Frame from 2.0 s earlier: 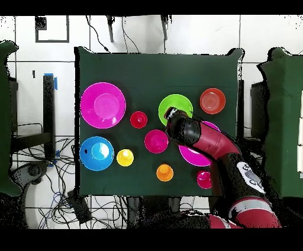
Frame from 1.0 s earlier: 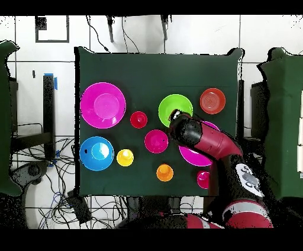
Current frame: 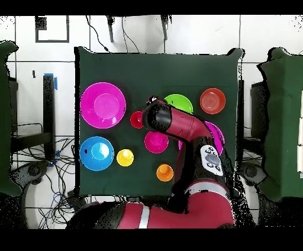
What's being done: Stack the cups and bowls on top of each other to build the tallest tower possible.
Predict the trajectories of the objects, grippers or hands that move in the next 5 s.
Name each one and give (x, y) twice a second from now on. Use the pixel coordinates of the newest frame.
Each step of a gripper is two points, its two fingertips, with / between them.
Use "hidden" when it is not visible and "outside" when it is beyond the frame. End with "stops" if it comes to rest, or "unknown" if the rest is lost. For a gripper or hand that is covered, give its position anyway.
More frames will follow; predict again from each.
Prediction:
green bowl: (176, 111) (176, 111) (176, 111) (178, 110) (181, 108) (183, 105) (181, 99) (180, 96) (176, 92) (167, 84) (157, 81)
gripper: (158, 100)/(166, 104) (159, 99)/(167, 103) (159, 103)/(166, 107) (163, 104)/(167, 106) (168, 101)/(169, 102) (170, 96)/(171, 97) (168, 92)/(169, 92) (166, 89)/(167, 90) (163, 86)/(164, 87) (153, 77)/(154, 78) (144, 74)/(145, 74)

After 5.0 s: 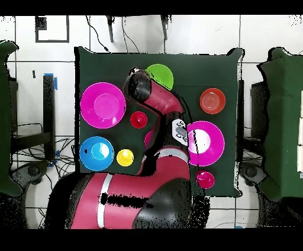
green bowl: (157, 81) (149, 78) (142, 78) (149, 81) (153, 80) (143, 84) (144, 81) stops
gripper: (142, 74)/(143, 74) (131, 73)/(137, 78) (126, 80)/(133, 86) (133, 85)/(140, 91) (144, 79)/(151, 86) (148, 78)/(151, 81) (150, 80)/(150, 80) (150, 79)/(157, 85) (159, 83)/(166, 90) (164, 101)/(171, 108) (161, 114)/(167, 121)

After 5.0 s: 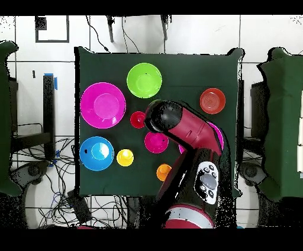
gripper: (162, 112)/(169, 119) (154, 120)/(160, 127) (142, 126)/(148, 133) (132, 129)/(139, 136) (124, 135)/(131, 141) (119, 141)/(126, 147) (114, 143)/(122, 149) (116, 146)/(123, 152) (118, 151)/(125, 157) (122, 150)/(128, 156) (127, 148)/(133, 155)

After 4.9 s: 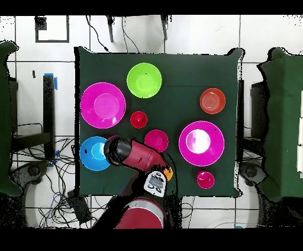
gripper: (126, 149)/(132, 156) (130, 149)/(132, 151) (131, 149)/(131, 149) (131, 146)/(134, 150) (131, 145)/(137, 151) (132, 145)/(138, 151) (132, 145)/(138, 151) (132, 145)/(138, 151) (129, 144)/(135, 151) (124, 143)/(130, 149) (121, 139)/(127, 146)

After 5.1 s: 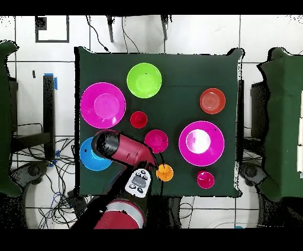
gripper: (121, 139)/(127, 146) (121, 139)/(127, 146) (121, 139)/(127, 146) (121, 142)/(127, 149) (126, 148)/(132, 156) (133, 146)/(138, 154) (135, 145)/(140, 153) (133, 147)/(138, 154) (129, 147)/(135, 154) stops

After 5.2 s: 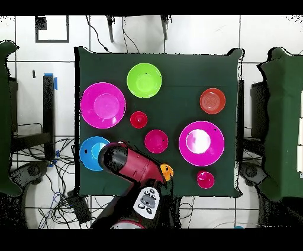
gripper: (129, 148)/(134, 155) (129, 148)/(134, 155) (127, 147)/(133, 155) (127, 147)/(132, 155) (126, 148)/(131, 155) (128, 149)/(133, 156) (129, 150)/(133, 155) (130, 152)/(130, 152) (129, 149)/(129, 149) (139, 144)/(139, 144) (150, 138)/(150, 138)

